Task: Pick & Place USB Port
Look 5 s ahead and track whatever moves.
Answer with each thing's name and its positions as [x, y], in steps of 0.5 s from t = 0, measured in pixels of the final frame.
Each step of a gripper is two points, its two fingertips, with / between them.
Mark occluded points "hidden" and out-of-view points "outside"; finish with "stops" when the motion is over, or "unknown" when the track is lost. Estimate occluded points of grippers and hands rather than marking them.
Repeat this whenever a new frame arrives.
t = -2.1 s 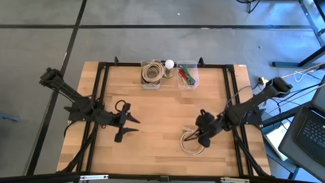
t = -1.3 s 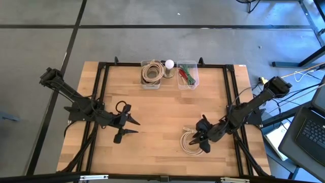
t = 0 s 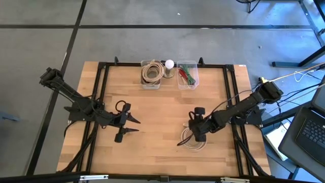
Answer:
coiled beige cable: [194, 138] [194, 138] [191, 135] [179, 128] [165, 122] [160, 118] [156, 115] [153, 113] [153, 109] [153, 106] [151, 93]
robot's left gripper: [140, 123]/[139, 130] [140, 123]/[139, 130] [140, 123]/[139, 130] [143, 119]/[142, 126] [152, 120]/[150, 128] [154, 119]/[150, 128] [153, 118]/[149, 127] [153, 120]/[149, 129] [153, 120]/[152, 122] [153, 120]/[152, 121] [159, 107]/[158, 108]
robot's right gripper: [193, 127]/[193, 122] [193, 129]/[193, 122] [193, 129]/[193, 125] [179, 114]/[179, 113] [166, 105]/[166, 104] [161, 100]/[161, 98] [157, 100]/[157, 99] [153, 98]/[153, 96] [153, 97]/[153, 95] [154, 100]/[156, 91] [177, 102]/[185, 94]

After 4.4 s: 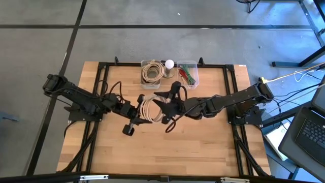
coiled beige cable: [153, 108] [151, 95] [149, 82] [147, 72] [150, 72] stops
robot's left gripper: [153, 120]/[152, 122] [157, 114]/[156, 115] [155, 78]/[156, 79] [154, 79]/[155, 80] [154, 75]/[154, 76] [153, 80]/[153, 81] [155, 80]/[155, 81] [154, 77]/[155, 81] [153, 68]/[155, 75] [148, 112]/[145, 119] [146, 111]/[145, 116]
robot's right gripper: [153, 99]/[154, 93] [175, 97]/[183, 89] [179, 106]/[188, 98] [179, 106]/[188, 97] [180, 106]/[188, 97] [180, 105]/[188, 97] [180, 105]/[188, 96] [180, 105]/[188, 96] [180, 105]/[188, 96] [175, 123]/[181, 111] [171, 116]/[171, 105]

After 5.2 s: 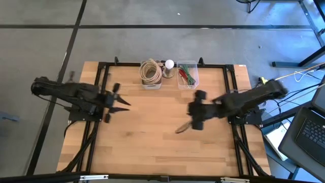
robot's left gripper: [132, 106]/[131, 110] [117, 103]/[116, 107] [124, 112]/[123, 113] [126, 107]/[126, 107] [127, 102]/[127, 102] [128, 100]/[128, 100] [129, 100]/[129, 100] [131, 101]/[131, 101] [130, 91]/[130, 91] [129, 89]/[129, 89] [128, 91]/[128, 91]
robot's right gripper: [186, 113]/[187, 106] [206, 115]/[206, 112] [201, 123]/[201, 123] [198, 115]/[198, 114] [196, 111]/[196, 111] [200, 109]/[200, 109] [201, 109]/[201, 109] [201, 108]/[201, 108] [201, 105]/[201, 104] [201, 105]/[201, 104] [205, 102]/[205, 101]

